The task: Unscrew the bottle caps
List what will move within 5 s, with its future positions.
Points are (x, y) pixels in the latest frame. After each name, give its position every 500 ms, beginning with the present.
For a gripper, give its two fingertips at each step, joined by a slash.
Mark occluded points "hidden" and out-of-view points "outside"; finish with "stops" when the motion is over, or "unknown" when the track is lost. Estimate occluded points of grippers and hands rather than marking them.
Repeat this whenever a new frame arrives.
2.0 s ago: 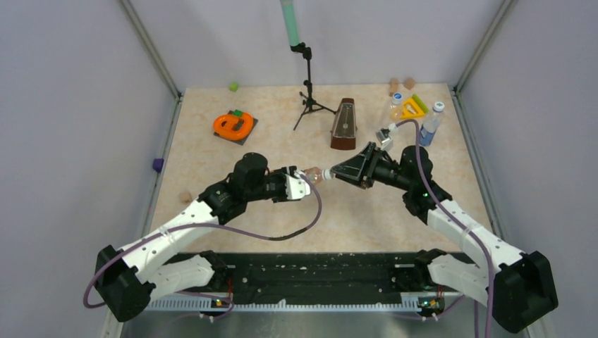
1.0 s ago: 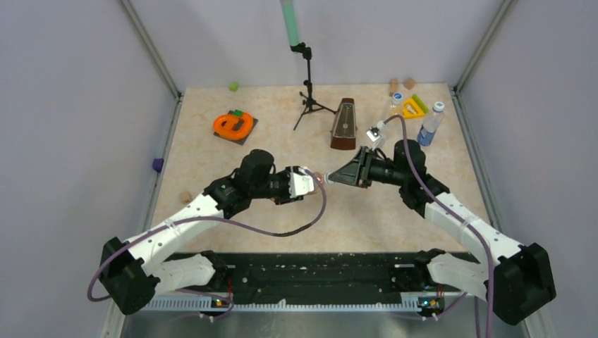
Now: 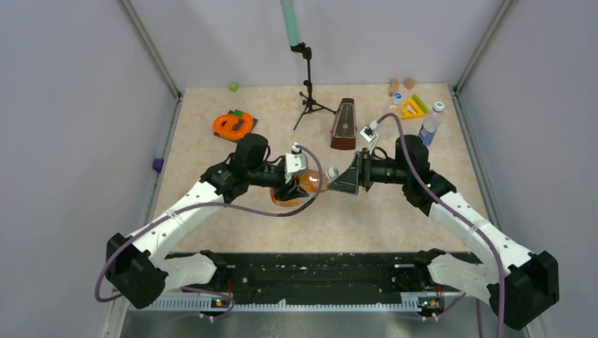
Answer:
robot's right gripper: (328, 186)/(334, 181) (331, 173)/(338, 173) (330, 170)/(334, 173) (329, 172)/(332, 174) (330, 178)/(332, 176) (330, 184)/(336, 177) (334, 181)/(341, 175) (331, 171)/(338, 175) stops

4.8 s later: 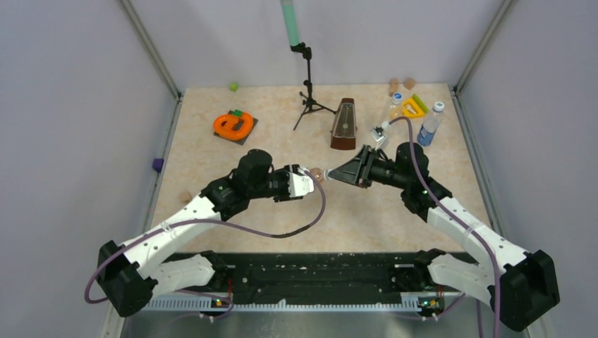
orange-labelled plastic bottle: (294, 182) (296, 190) (297, 199) (296, 197) (287, 176) (266, 159) (243, 146) (233, 141) (233, 141) (238, 142) (261, 154)
small white bottle cap: (329, 175) (330, 177) (330, 180) (334, 185) (334, 184) hidden hidden (282, 171) (282, 171) (282, 171) hidden
robot's left gripper: (302, 177)/(304, 190) (305, 184)/(306, 196) (306, 195)/(305, 205) (306, 195)/(303, 205) (293, 174)/(297, 186) (267, 154)/(276, 164) (241, 147)/(253, 153) (231, 146)/(244, 151) (231, 147)/(244, 152) (233, 147)/(245, 152) (264, 155)/(273, 164)
robot's right gripper: (329, 173)/(332, 175) (330, 176)/(333, 175) (330, 182)/(331, 178) (332, 189)/(332, 183) (331, 187)/(331, 182) (327, 179)/(329, 175) (303, 172)/(308, 170) (285, 171)/(291, 169) (278, 171)/(287, 169) (279, 172)/(292, 169) (299, 142)/(313, 139)

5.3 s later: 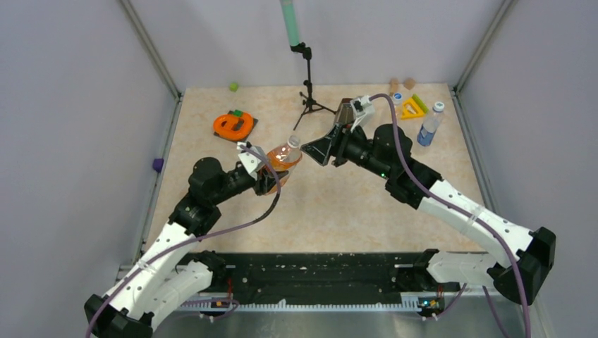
orange-labelled plastic bottle: (280, 163) (284, 169) (285, 172) (289, 166) (295, 157) stops
robot's left gripper: (281, 160)/(288, 171) (288, 164)/(294, 175) (289, 168)/(294, 179) (283, 157)/(297, 180) (259, 149)/(283, 166) (241, 144)/(269, 156) stops
robot's right gripper: (302, 146)/(313, 143) (297, 149)/(308, 146) (295, 149)/(301, 147) (294, 144)/(299, 142) (295, 134)/(303, 132) (297, 131)/(304, 130) (296, 132)/(304, 131) (291, 135)/(300, 133) (287, 140)/(306, 136) (294, 127)/(318, 122) (361, 100)/(385, 104)

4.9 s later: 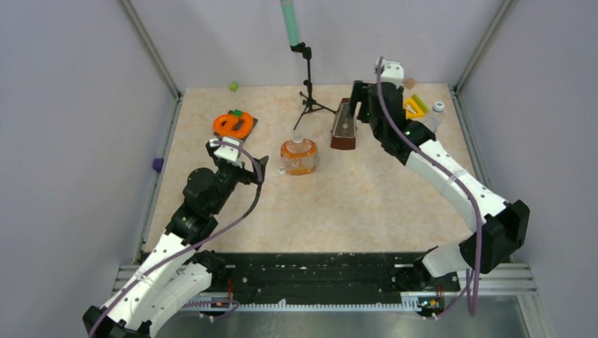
clear unlabelled plastic bottle: hidden (390, 118) (390, 118) (389, 118) (385, 119) (372, 136) (341, 175) (320, 186) (311, 184) stops
white and blue bottle cap: hidden hidden hidden hidden hidden hidden (359, 163) (349, 166) (343, 165) stops
robot's left gripper: (238, 145)/(267, 156) (240, 147)/(268, 157) (241, 148)/(269, 156) (241, 148)/(269, 156) (241, 148)/(269, 157) (253, 148)/(279, 159) (292, 149)/(306, 169) (318, 170)/(326, 192) (315, 166)/(325, 189) (319, 170)/(329, 192) (313, 167)/(323, 189)
robot's right gripper: (351, 102)/(376, 104) (379, 91)/(401, 97) (382, 92)/(402, 97) (386, 97)/(400, 101) (390, 98)/(398, 99) (397, 105)/(405, 106) (365, 155)/(370, 156) (344, 166)/(346, 166) (338, 162)/(340, 161) stops

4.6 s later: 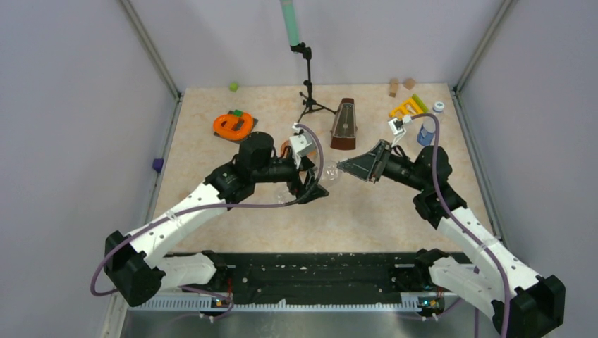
clear unlabelled plastic bottle: (307, 183) (306, 183) (306, 185) (296, 183) (291, 184) (291, 184) (291, 184) (291, 184) (292, 186) (294, 194) (294, 199)
white and blue bottle cap: (340, 166) (340, 166) (337, 169) (328, 171) (325, 178) (325, 178) (326, 177) (326, 178) (326, 179) (328, 185) (330, 190)
robot's left gripper: (317, 169)/(328, 191) (315, 171)/(322, 188) (314, 176)/(321, 192) (301, 172)/(307, 190) (292, 175)/(298, 194) (296, 171)/(301, 191) (296, 172)/(301, 191) (297, 174)/(302, 193) (297, 175)/(302, 195) (300, 186)/(304, 205) (305, 195)/(307, 213)
robot's right gripper: (338, 164)/(340, 163) (338, 164)/(339, 163) (336, 167)/(338, 167) (334, 173)/(338, 172) (332, 175)/(334, 175) (328, 175)/(330, 176) (326, 177)/(327, 177) (326, 179)/(327, 180) (325, 180)/(327, 180) (327, 188)/(328, 185) (332, 195)/(332, 188)

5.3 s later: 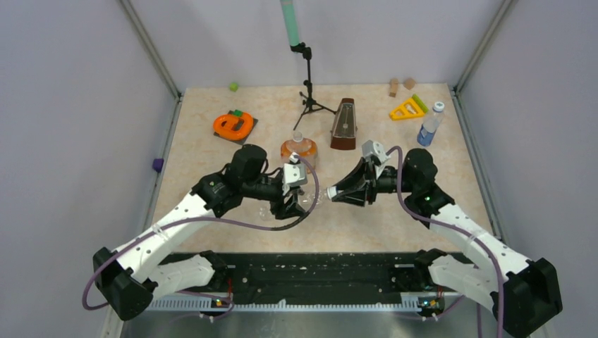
clear unlabelled plastic bottle: (293, 203) (292, 191) (287, 188) (291, 189) (294, 190) (294, 191) (294, 193) (294, 197) (295, 198) (297, 191) (296, 189)
white and blue bottle cap: (332, 192) (325, 182) (318, 179) (323, 183) (327, 186) (327, 187) (327, 189) (327, 192) (328, 193) (329, 186) (328, 183)
robot's left gripper: (305, 196)/(307, 214) (296, 183)/(301, 202) (287, 175)/(293, 194) (294, 177)/(299, 196) (296, 179)/(300, 198) (298, 179)/(302, 197) (298, 180)/(302, 199) (299, 188)/(302, 207) (302, 194)/(304, 214) (299, 179)/(303, 199) (299, 178)/(302, 198)
robot's right gripper: (332, 195)/(332, 188) (332, 193)/(336, 184) (335, 179)/(338, 178) (334, 173)/(335, 176) (331, 181)/(333, 185) (328, 182)/(329, 185) (328, 186)/(329, 187) (326, 191)/(328, 190) (329, 200)/(330, 192) (332, 200)/(335, 194) (334, 177)/(339, 177)

